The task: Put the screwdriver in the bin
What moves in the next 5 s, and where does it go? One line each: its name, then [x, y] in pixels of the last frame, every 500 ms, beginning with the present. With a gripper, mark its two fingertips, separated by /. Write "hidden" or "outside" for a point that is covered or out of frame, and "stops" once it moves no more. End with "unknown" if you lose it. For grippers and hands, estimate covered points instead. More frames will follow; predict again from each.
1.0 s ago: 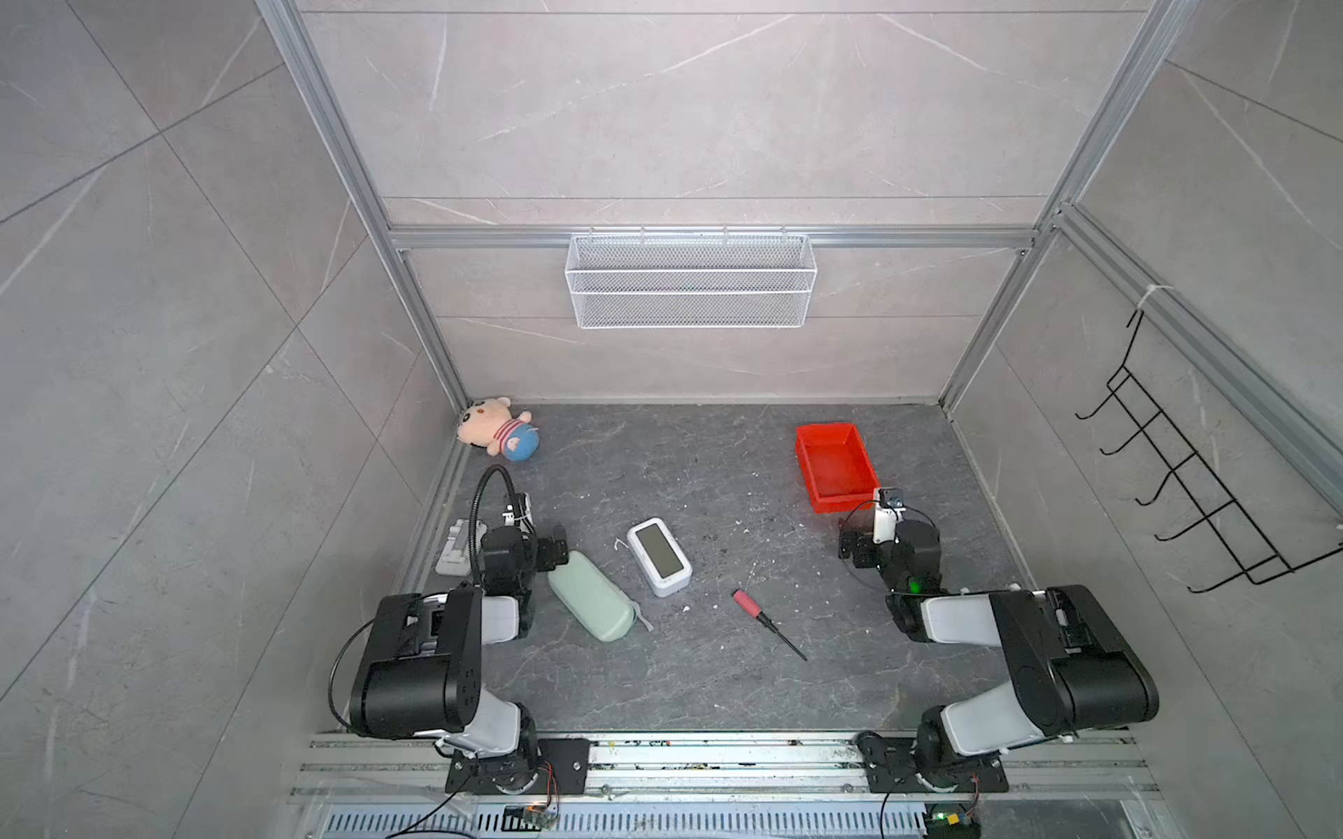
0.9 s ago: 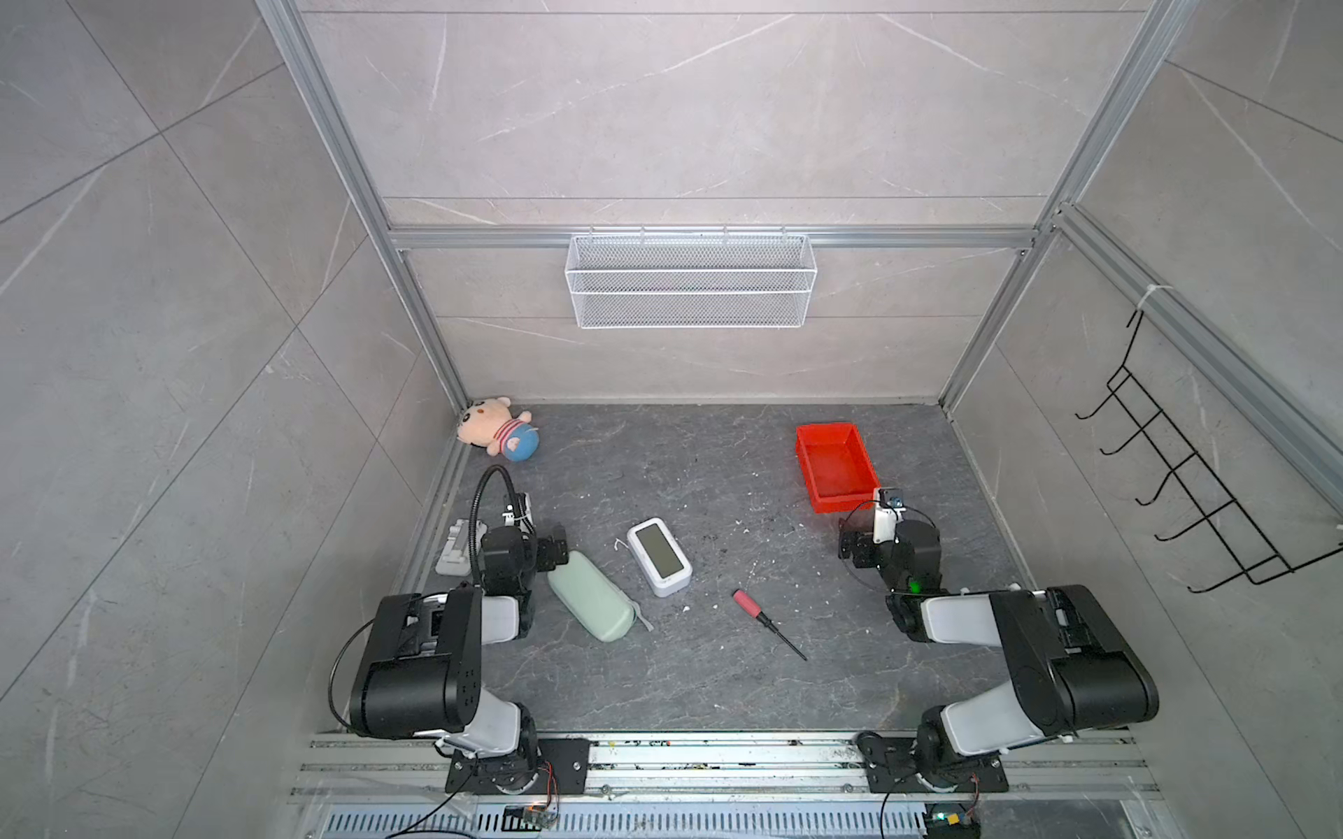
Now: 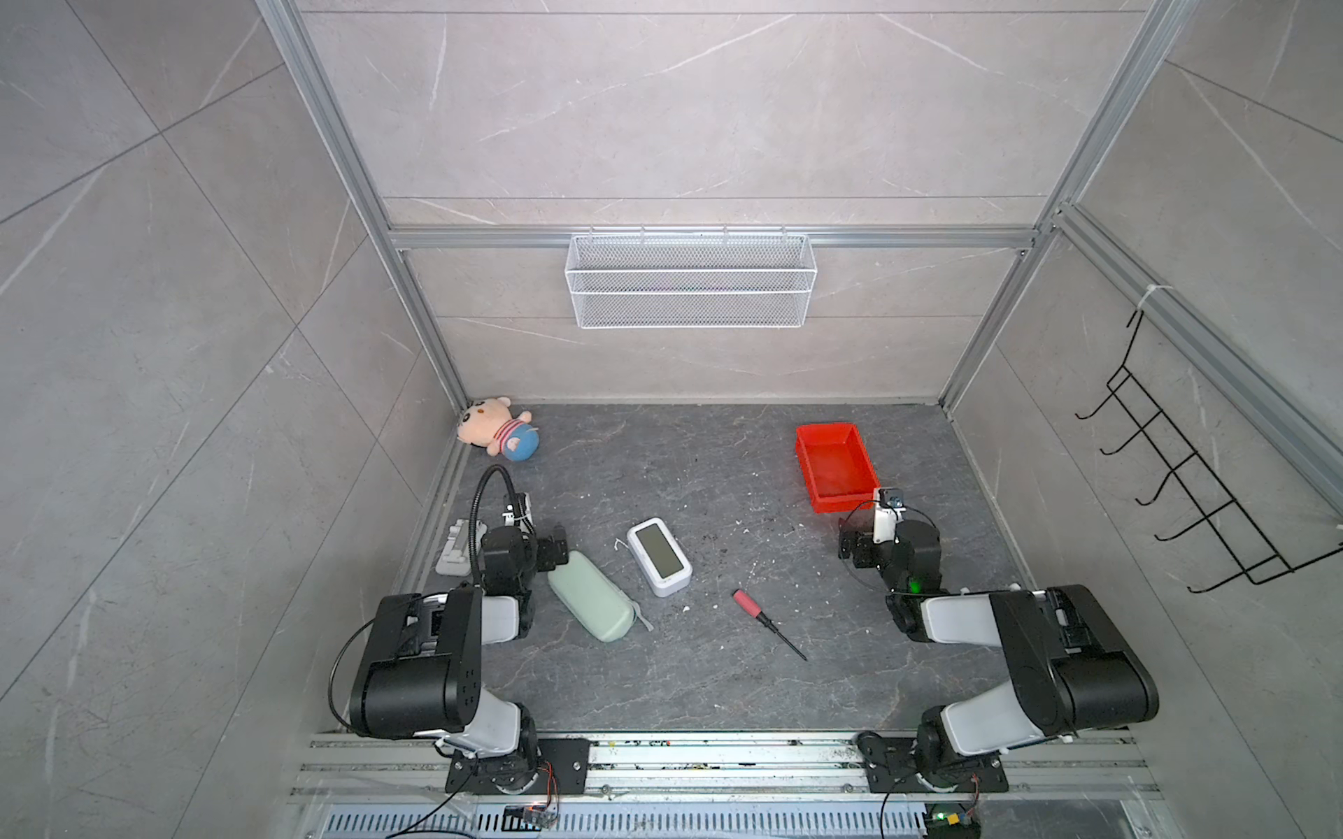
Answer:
red-handled screwdriver: [768, 623] [768, 623] [768, 623] [768, 623] [768, 623] [768, 623] [768, 623] [768, 623] [766, 627] [769, 622] [781, 578]
left gripper: [567, 560]/[564, 541] [567, 558]/[564, 537] [577, 556]/[577, 522] [594, 596]/[615, 560] [596, 633]/[636, 604] [602, 652]/[642, 623] [601, 658]/[640, 628] [600, 661]/[640, 631] [600, 661]/[640, 631] [602, 654]/[643, 625] [621, 624]/[668, 599]
right gripper: [842, 556]/[842, 531] [844, 552]/[844, 524] [852, 550]/[850, 518] [846, 558]/[833, 520] [806, 583]/[783, 545] [766, 644]/[741, 610] [754, 651]/[736, 617] [754, 641]/[748, 611] [755, 636]/[752, 614] [757, 632]/[757, 610] [770, 589]/[772, 567]

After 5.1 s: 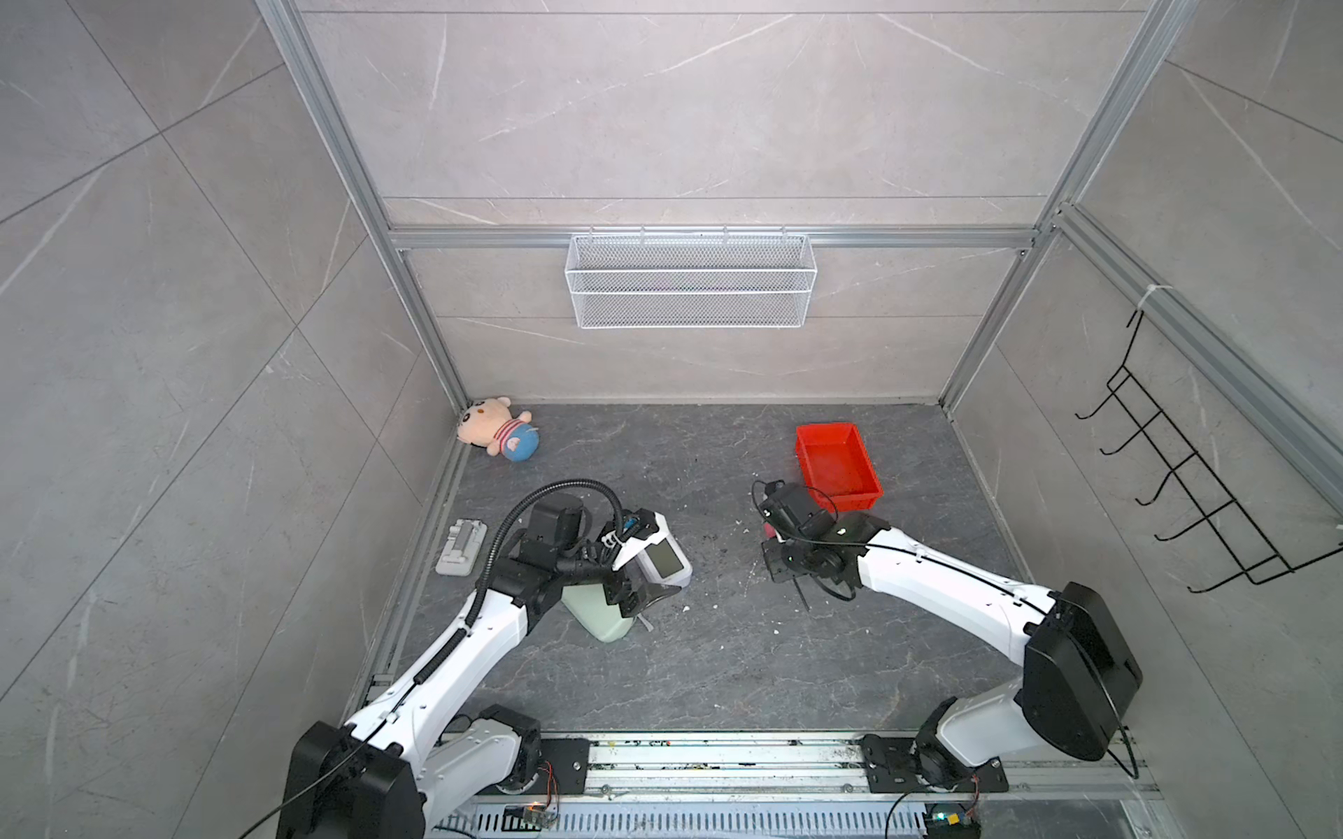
red-handled screwdriver: [785, 564] [812, 510] [826, 481] [841, 455] [830, 460] stops
left gripper: [627, 615]/[676, 591] [674, 589]/[720, 571] [704, 558]/[748, 537] [720, 535]/[762, 512] [722, 533]/[766, 510] [722, 534]/[765, 511] [718, 536]/[758, 511] [699, 540]/[734, 510] [637, 549]/[661, 515] [576, 563]/[578, 528] [556, 573]/[556, 547]
right gripper: [774, 575]/[776, 554] [804, 520]/[810, 503] [815, 486]/[824, 474] [830, 451]/[843, 447] [820, 454]/[835, 449] [814, 457]/[830, 454] [813, 456]/[827, 448] [818, 456]/[820, 426] [843, 496]/[847, 467] [852, 543]/[856, 516] [843, 554]/[845, 527]

